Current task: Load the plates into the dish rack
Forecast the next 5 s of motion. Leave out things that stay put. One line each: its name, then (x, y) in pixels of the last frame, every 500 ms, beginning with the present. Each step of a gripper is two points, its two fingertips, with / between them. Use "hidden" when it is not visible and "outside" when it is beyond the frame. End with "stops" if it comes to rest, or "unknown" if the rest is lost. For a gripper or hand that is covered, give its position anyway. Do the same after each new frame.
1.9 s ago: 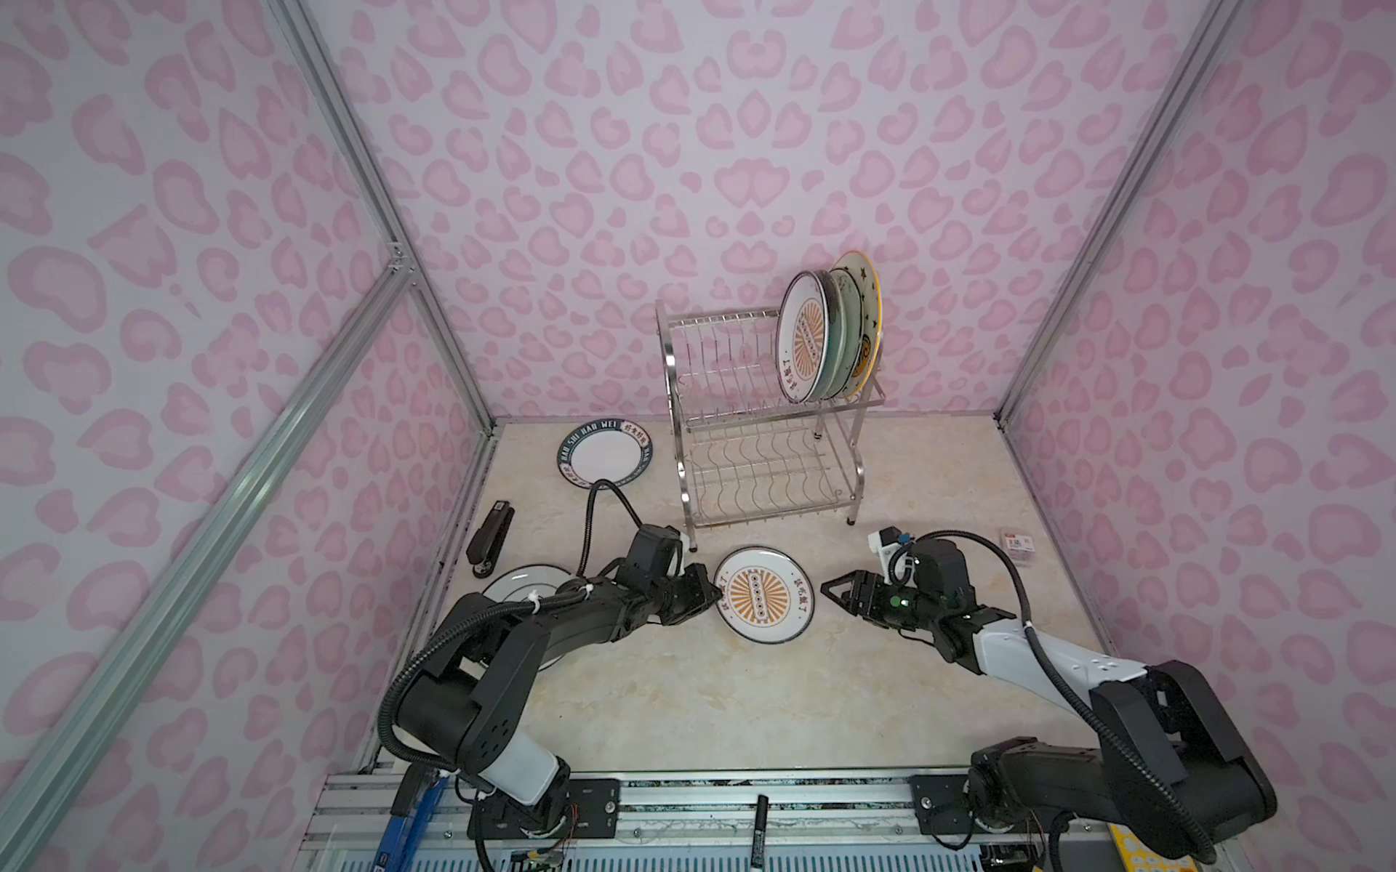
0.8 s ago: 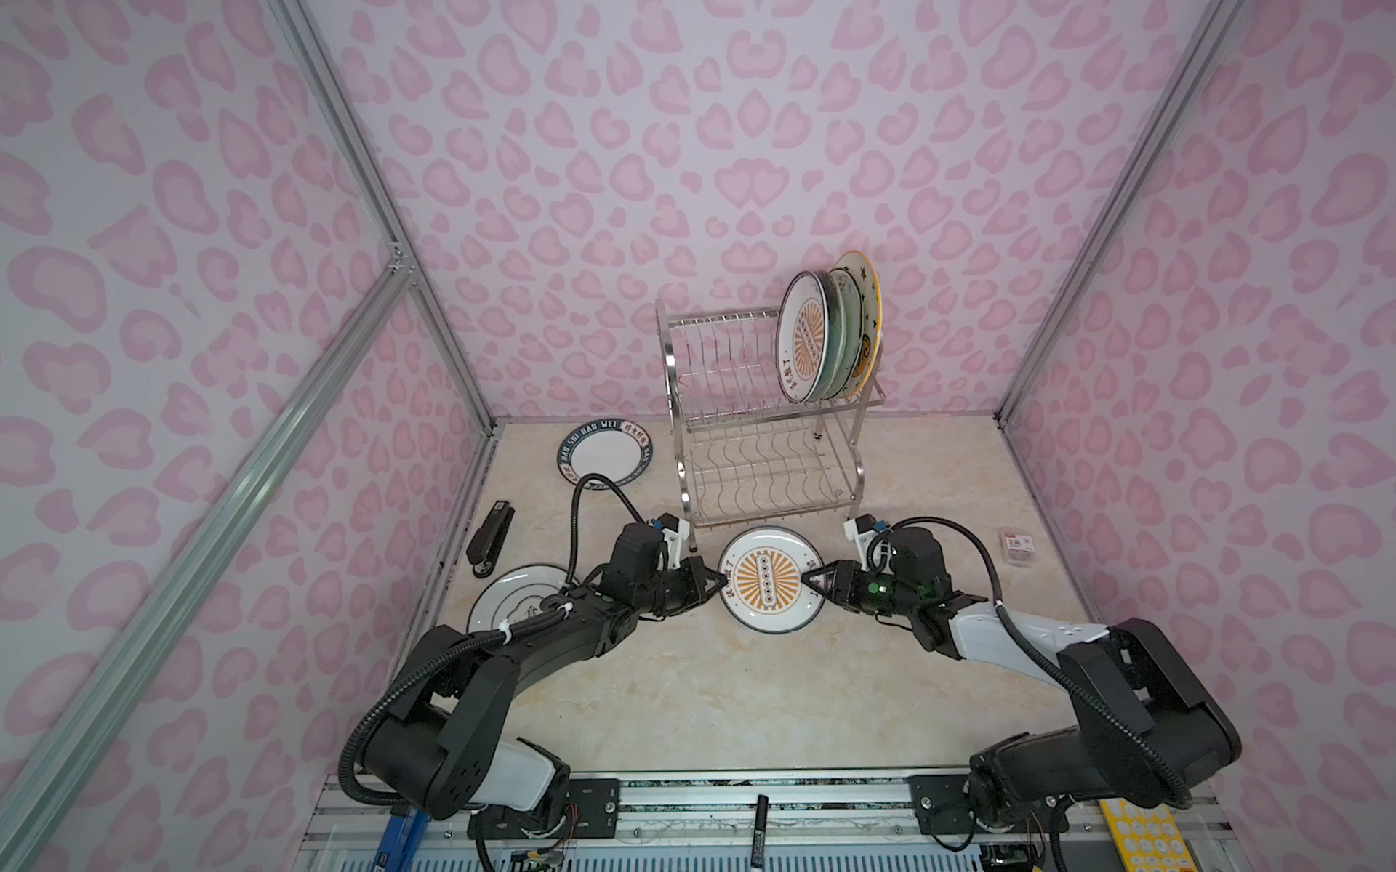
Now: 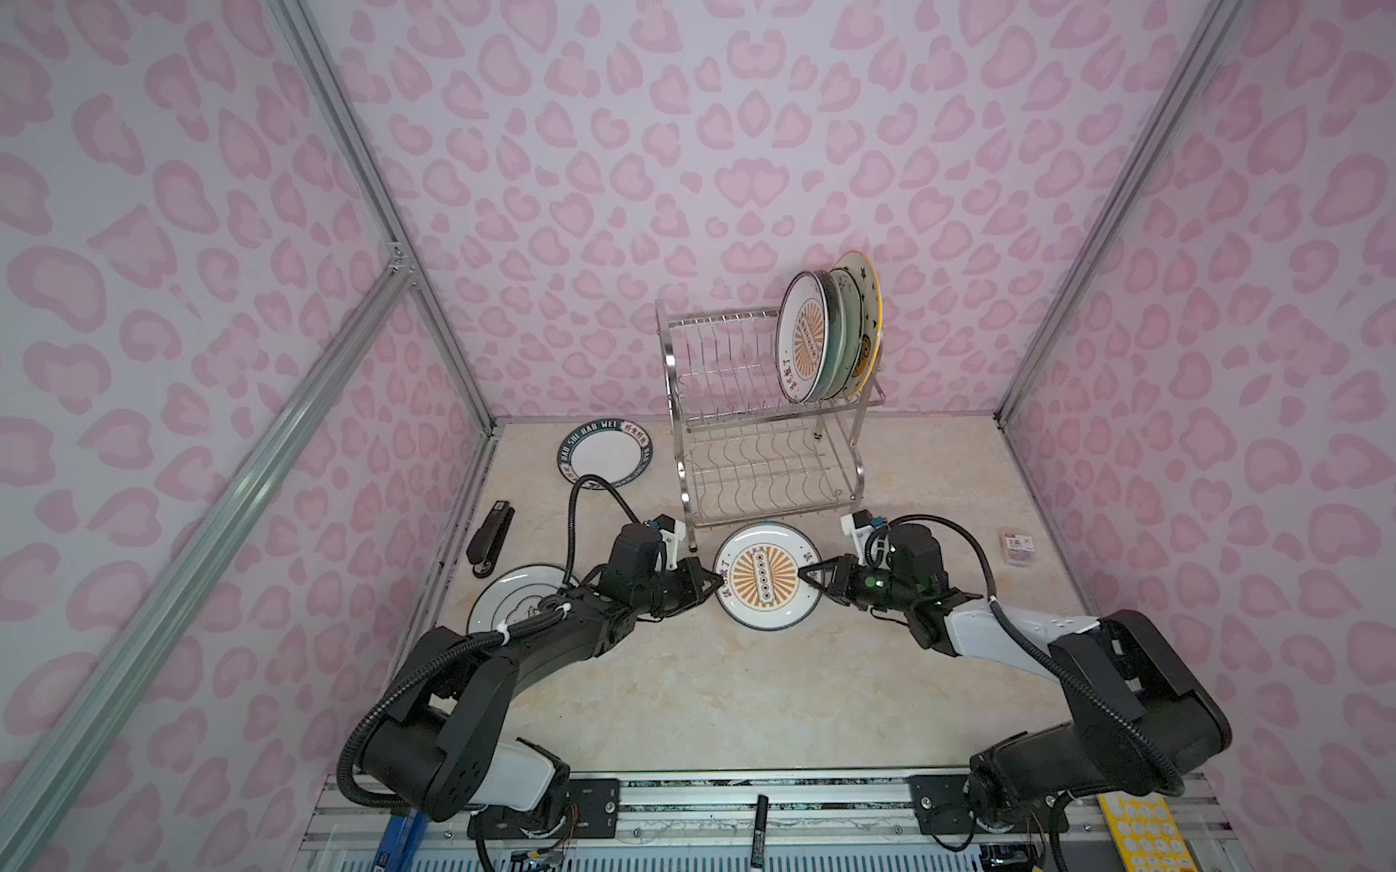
white plate with orange sunburst: (768, 576) (774, 571) (803, 543) (822, 491) (832, 421) (791, 349) (778, 304) (766, 315) (760, 328) (762, 336) (763, 340)
robot's left gripper: (723, 583)/(723, 582) (719, 585)/(728, 582) (693, 573)/(705, 569) (681, 552)/(694, 548) (685, 527)/(698, 523) (690, 531)/(703, 529) (688, 543)/(700, 540) stops
robot's right gripper: (800, 574)/(800, 575) (808, 568)/(808, 568) (837, 540)/(838, 540) (863, 503)/(863, 503) (879, 425)/(881, 425) (827, 358)/(829, 357) (807, 313)/(809, 313) (784, 317)/(786, 317) (782, 332)/(784, 331) stops

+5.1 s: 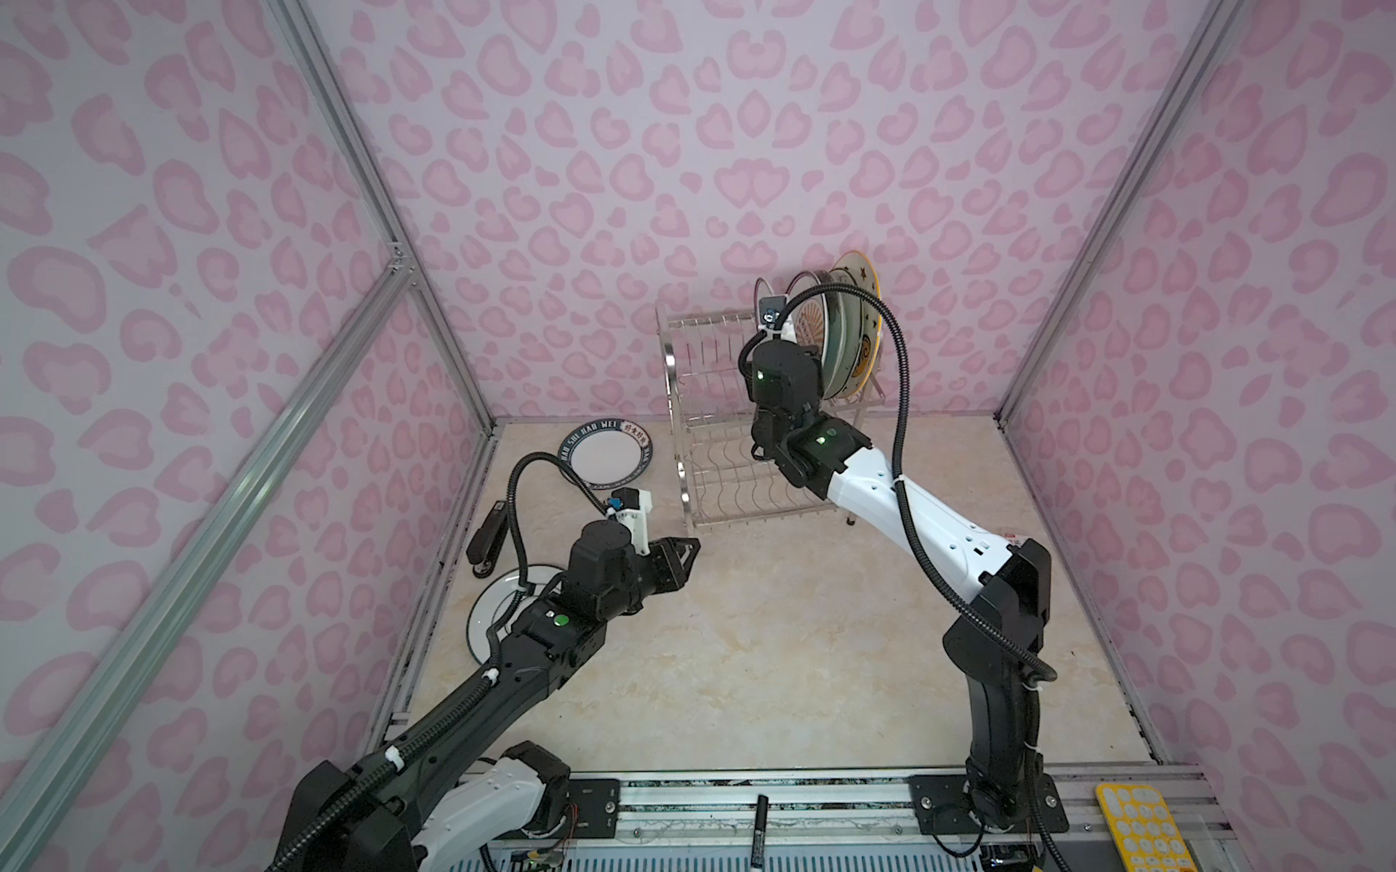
white plate with orange sunburst: (763, 340) (766, 344) (772, 347) (781, 349) stops
robot's right gripper: (790, 338)/(792, 338) (789, 342)/(790, 342) (787, 343)/(795, 342) (781, 342)/(804, 340) (780, 331)/(813, 328) (778, 333)/(810, 331) (777, 332)/(810, 329) (770, 330)/(807, 325) (773, 319)/(813, 314) (846, 281)/(893, 277) (889, 364)/(932, 363)

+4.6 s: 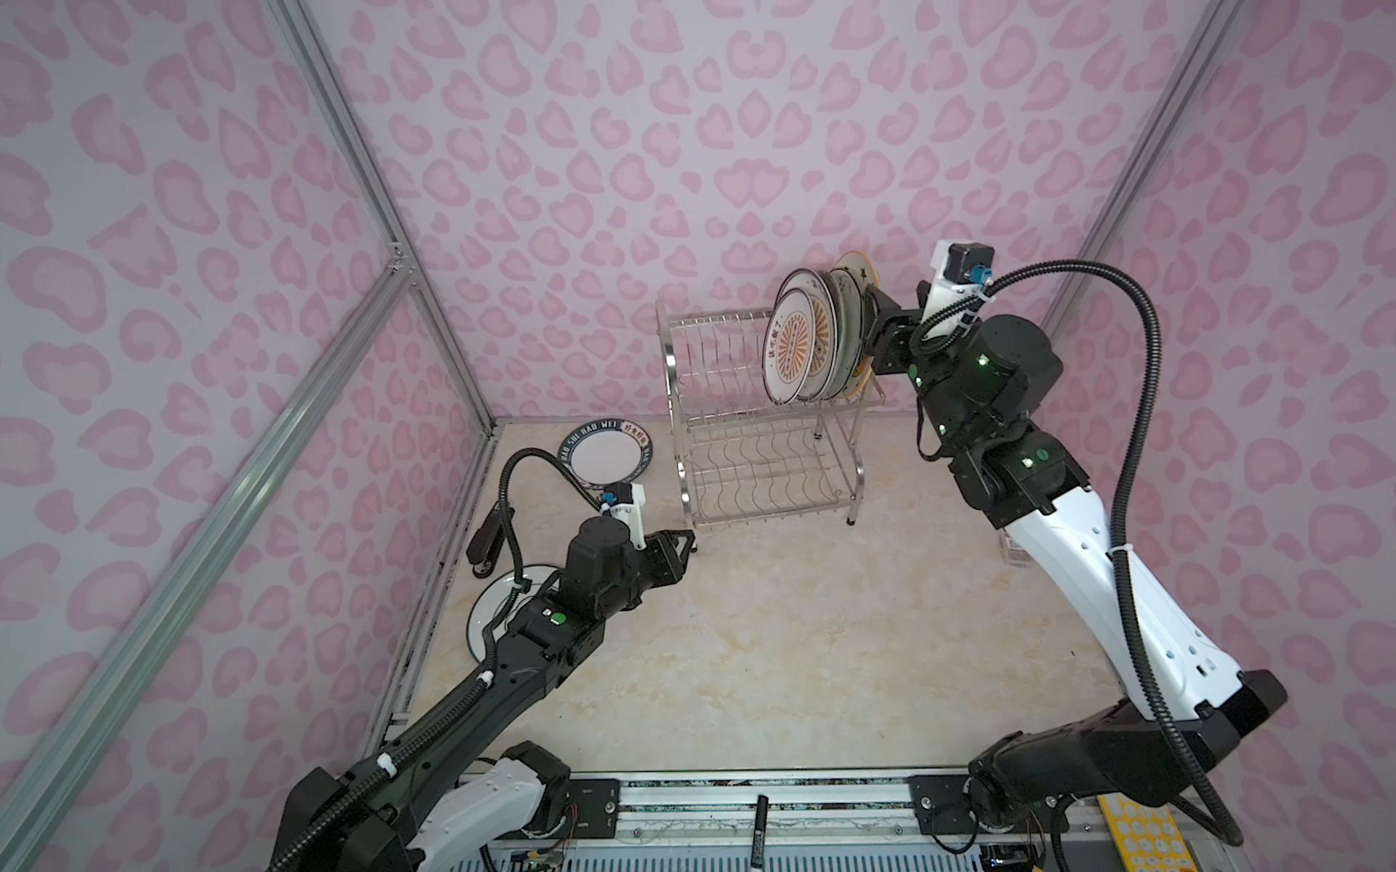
robot's left gripper: (678, 537)/(692, 534) (675, 529)/(690, 525) (667, 530)/(682, 525) (642, 540)/(656, 534) (622, 565)/(637, 557) (615, 562)/(631, 554) (615, 569)/(630, 561) (616, 571)/(631, 564) (617, 571)/(632, 564) (628, 523)/(644, 517) (662, 445)/(679, 441)
robot's right gripper: (871, 288)/(917, 286) (888, 371)/(930, 371) (895, 388)/(935, 389) (893, 392)/(932, 392) (866, 343)/(897, 338) (829, 268)/(849, 264) (813, 299)/(827, 296) (814, 304)/(824, 302) (817, 304)/(821, 304) (814, 298)/(835, 295) (930, 345)/(953, 348)

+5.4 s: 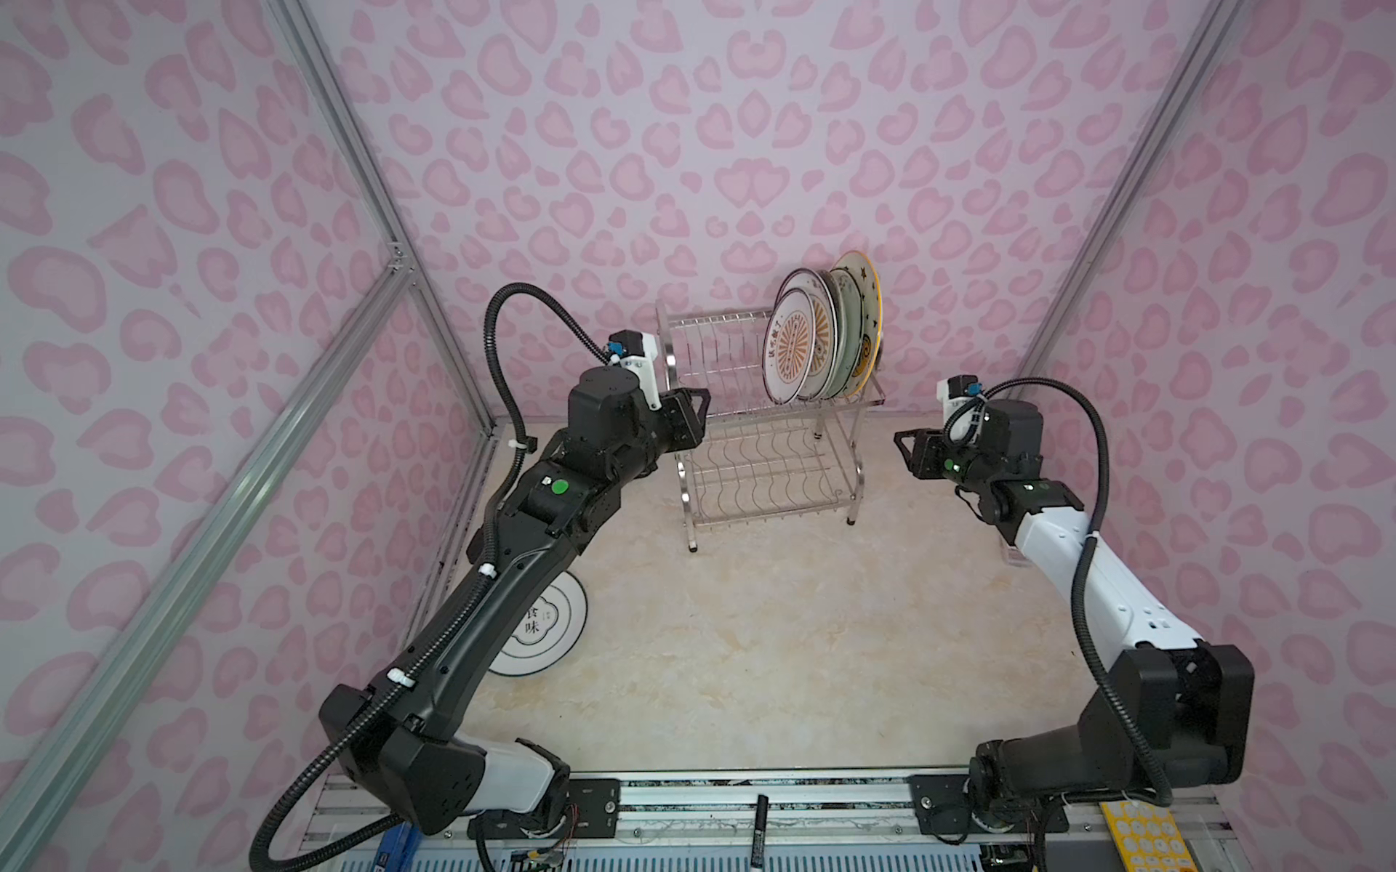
white plate with orange sunburst: (790, 347) (790, 347) (791, 347) (796, 351) (796, 366) (790, 384) stops
two-tier metal dish rack: (768, 419) (768, 419) (769, 419) (774, 423) (772, 438) (772, 453) stops
dark-rimmed plate with orange pattern: (805, 336) (805, 336) (806, 336) (811, 340) (814, 358) (809, 373) stops
pale green plate: (824, 336) (824, 336) (826, 336) (831, 340) (833, 360) (829, 375) stops
green plate with dark rim: (840, 334) (840, 334) (841, 334) (846, 338) (848, 358) (846, 373) stops
large cream plate with yellow rim: (857, 325) (857, 325) (859, 326) (866, 331) (868, 351) (866, 366) stops
robot's left gripper: (688, 398)/(708, 393) (699, 382)/(717, 375) (722, 377)/(739, 370) (738, 365)/(756, 359) (760, 349)/(778, 344) (796, 351)/(818, 348) (814, 347)/(836, 345) (823, 350)/(844, 348) (823, 351)/(835, 350) (830, 349)/(835, 349) (818, 340)/(819, 340)
robot's right gripper: (897, 436)/(917, 436) (851, 466)/(869, 465) (848, 475)/(855, 474) (853, 482)/(856, 481) (851, 506)/(854, 505) (851, 524)/(854, 523) stops

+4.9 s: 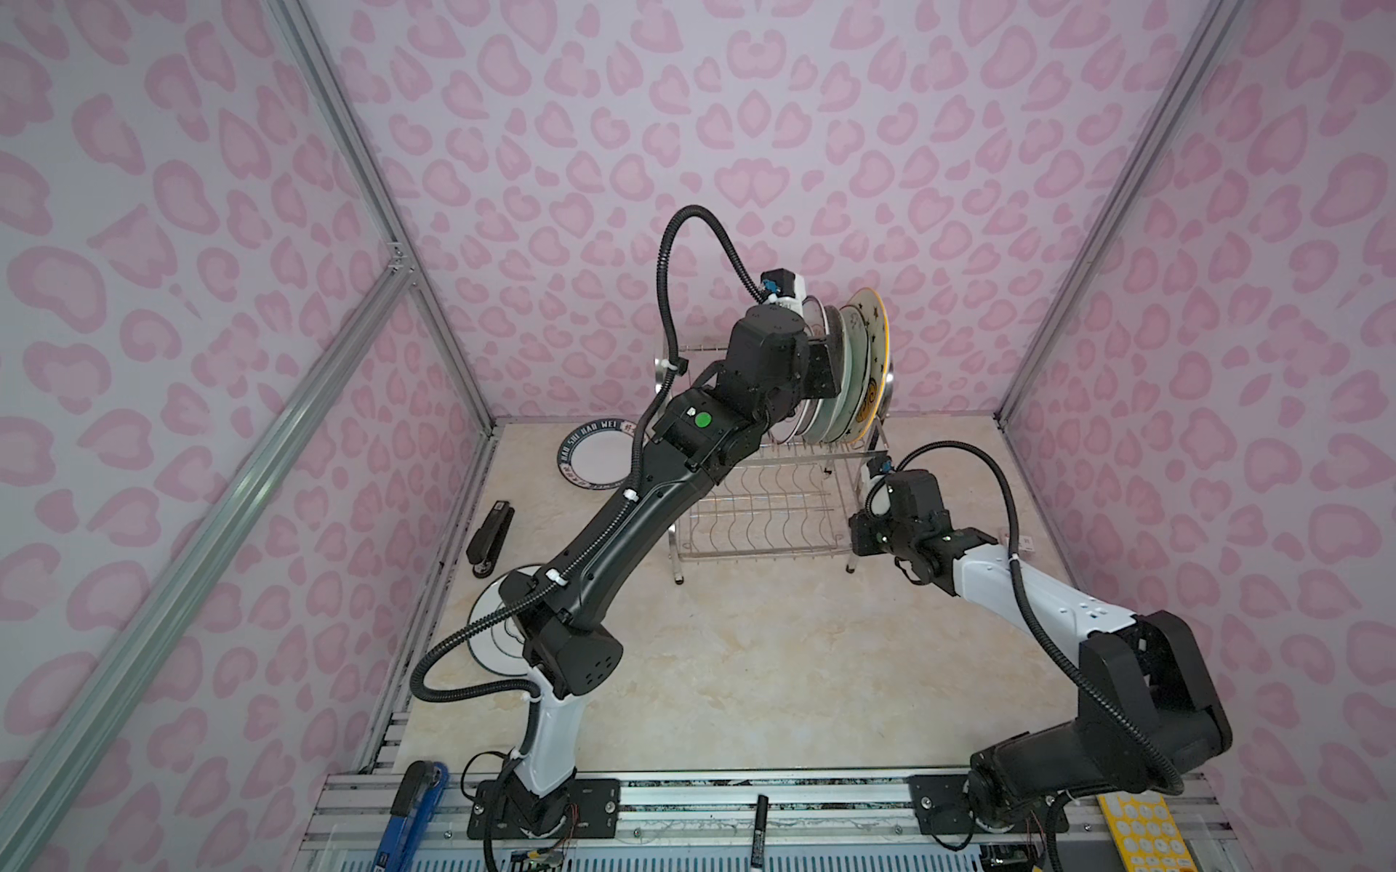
robot's left gripper: (824, 343)/(826, 343) (818, 353)/(820, 353) (817, 368)/(819, 367) (794, 381)/(814, 379) (794, 381)/(815, 380) (776, 382)/(800, 381) (725, 390)/(751, 389) (648, 427)/(673, 423) (577, 539)/(599, 527) (568, 615)/(589, 601) (561, 599)/(580, 584)
robot's right gripper: (851, 522)/(855, 521) (852, 522)/(855, 521) (852, 522)/(856, 521) (852, 522)/(856, 522) (853, 523)/(857, 523) (852, 520)/(862, 519) (851, 513)/(870, 512) (872, 496)/(894, 494) (890, 492)/(912, 492) (883, 517)/(903, 518) (760, 594)/(776, 595)

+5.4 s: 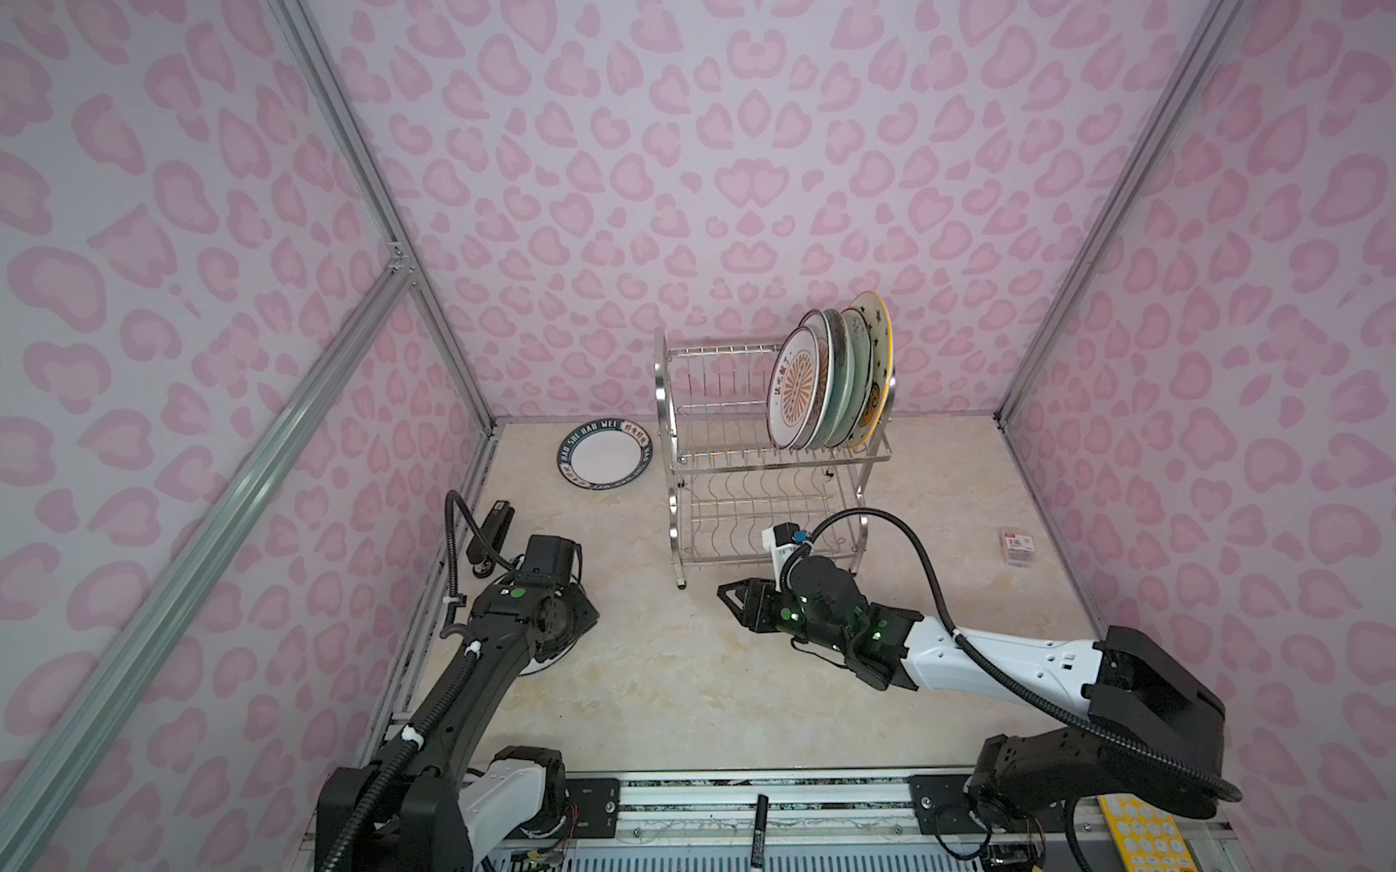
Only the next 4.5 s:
white plate with thin black rings: (528, 619) (527, 620) (529, 628) (540, 639) (550, 639) (551, 639) (570, 637) (584, 637) stops
robot's left gripper: (563, 633)/(581, 618) (568, 634)/(584, 620) (578, 631)/(591, 621) (594, 627)/(606, 618) (607, 617)/(619, 609) (600, 624)/(613, 616) (619, 626)/(632, 619) (637, 612)/(650, 605) (584, 603)/(597, 593) (573, 600)/(586, 589)
robot's right gripper: (720, 590)/(735, 591) (723, 589)/(739, 590) (724, 589)/(739, 590) (725, 589)/(740, 590) (726, 591)/(741, 591) (727, 591)/(743, 592) (727, 591)/(743, 592) (724, 594)/(740, 595) (682, 621)/(697, 627) (643, 636)/(657, 645)

